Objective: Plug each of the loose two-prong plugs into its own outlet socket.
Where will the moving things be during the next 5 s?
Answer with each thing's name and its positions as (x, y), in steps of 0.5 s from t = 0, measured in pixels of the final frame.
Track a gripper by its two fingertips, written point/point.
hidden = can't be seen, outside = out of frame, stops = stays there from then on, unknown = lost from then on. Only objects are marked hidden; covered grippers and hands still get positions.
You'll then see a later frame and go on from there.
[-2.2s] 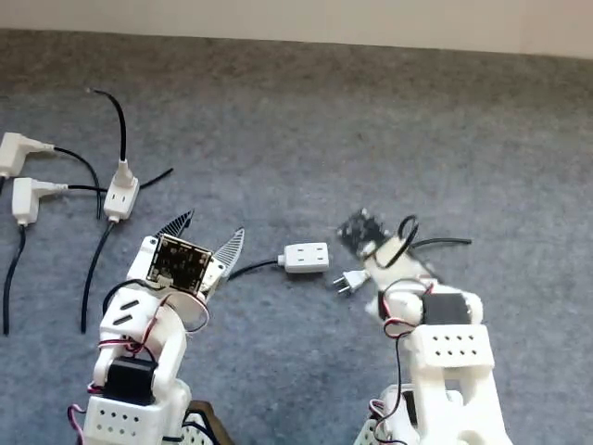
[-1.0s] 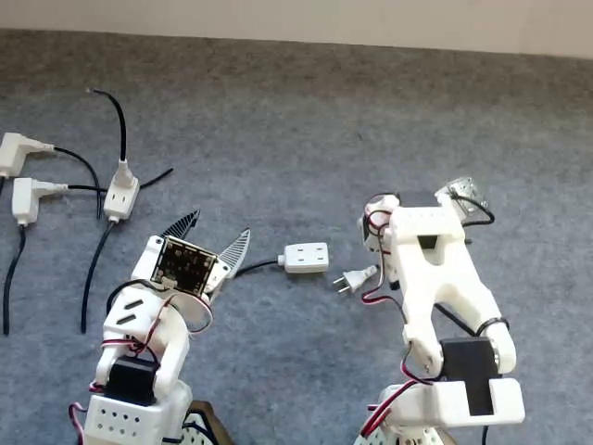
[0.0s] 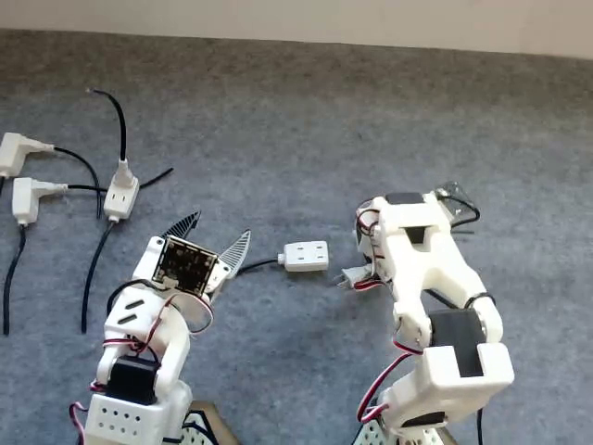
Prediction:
white two-prong plug: (357, 275) (351, 284) (350, 301) (350, 301) (350, 301) (351, 304) (352, 306) (363, 318) (382, 340) stops
left gripper: (200, 210)/(249, 230) (206, 212)/(254, 233) (206, 212)/(254, 233) (206, 212)/(254, 233) (206, 212)/(254, 233) (206, 214)/(254, 234) (207, 215)/(255, 235) (210, 217)/(258, 237) (217, 220)/(263, 242) stops
right gripper: (370, 267)/(390, 288) (367, 269)/(385, 285) (363, 279)/(390, 300) (358, 294)/(409, 304) (344, 292)/(393, 305) (349, 298)/(386, 309) (359, 301)/(384, 311) (363, 296)/(390, 312) (367, 309)/(399, 321) (379, 317)/(399, 329) (382, 324)/(398, 336)

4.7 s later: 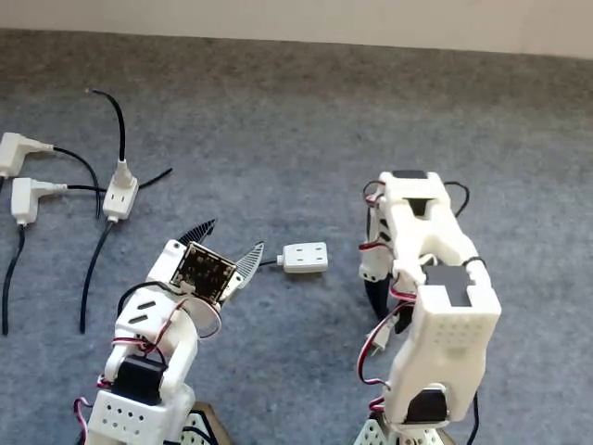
white two-prong plug: (381, 335) (382, 339) (378, 318) (373, 297) hidden (310, 255) (277, 267) (266, 272) (310, 250) hidden (314, 214)
left gripper: (217, 220)/(263, 242) (217, 220)/(263, 242) (217, 220)/(264, 242) (218, 220)/(264, 243) (200, 216)/(251, 236) (226, 246)/(276, 284) (226, 238)/(267, 295) (206, 225)/(258, 279) (192, 219)/(259, 255) (177, 215)/(246, 246) (161, 208)/(233, 230)
right gripper: (383, 321)/(399, 333) (382, 326)/(397, 338) (375, 306)/(391, 316) (369, 286)/(385, 293) (394, 206)/(408, 206) (312, 236)/(330, 231) (261, 258)/(281, 249) (263, 278)/(278, 266) (308, 253)/(323, 244) (313, 218)/(327, 211) (312, 210)/(328, 210)

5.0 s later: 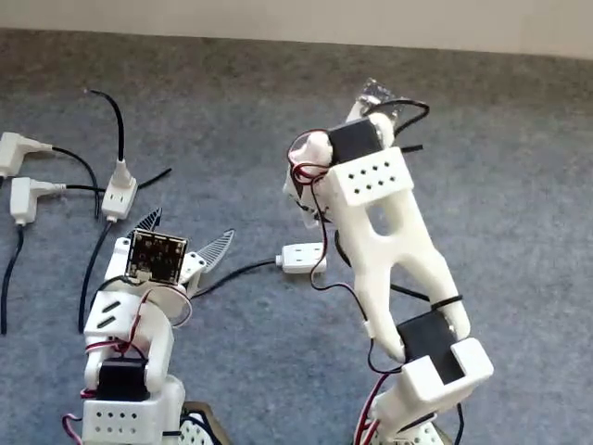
white two-prong plug: (314, 214) (319, 235) (318, 247) (316, 250) (316, 252) (322, 254) (328, 261) stops
white outlet socket: (304, 258) (304, 258) (304, 258) (304, 258) (305, 258) (309, 260) (316, 275) stops
left gripper: (161, 208)/(233, 230) (161, 208)/(233, 230) (161, 208)/(233, 230) (165, 208)/(236, 231) (166, 208)/(236, 231) (166, 208)/(236, 231) (172, 209)/(241, 235) (167, 214)/(240, 238) (227, 260)/(275, 290) (275, 283)/(302, 318) (297, 278)/(318, 308)
right gripper: (312, 210)/(328, 210) (315, 227)/(331, 230) (313, 236)/(328, 242) (312, 238)/(326, 245) (312, 240)/(327, 246) (319, 242)/(333, 250) (314, 247)/(343, 256) (405, 202)/(443, 211) (434, 256)/(468, 262) (446, 283)/(471, 289) (449, 281)/(472, 288)

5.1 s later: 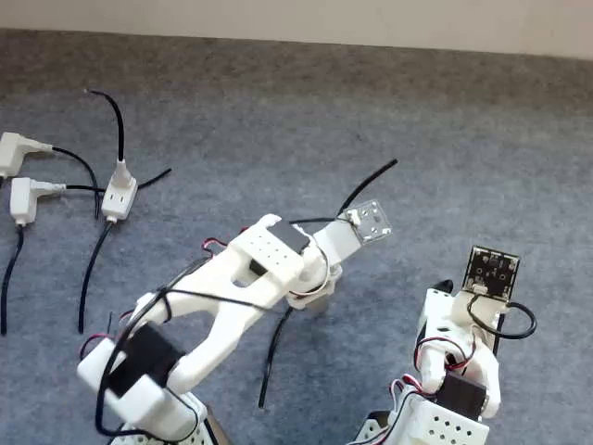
white two-prong plug: (330, 262) hidden hidden hidden (216, 172) stops
white outlet socket: (319, 279) hidden hidden hidden (191, 179) stops
left gripper: (301, 276)/(322, 305) (289, 256)/(306, 275) (221, 209)/(248, 224) (152, 163)/(190, 172) (83, 116)/(132, 121) (104, 180)/(142, 185) (126, 244)/(152, 249) (139, 276)/(155, 283) (104, 292)/(117, 293) (98, 295)/(111, 296) (98, 295)/(111, 296)
right gripper: (449, 281)/(472, 288) (449, 281)/(472, 288) (449, 282)/(471, 289) (448, 282)/(470, 290) (448, 283)/(469, 290) (445, 294)/(465, 300) (443, 306)/(462, 310) (437, 315)/(456, 320) (441, 306)/(460, 311) stops

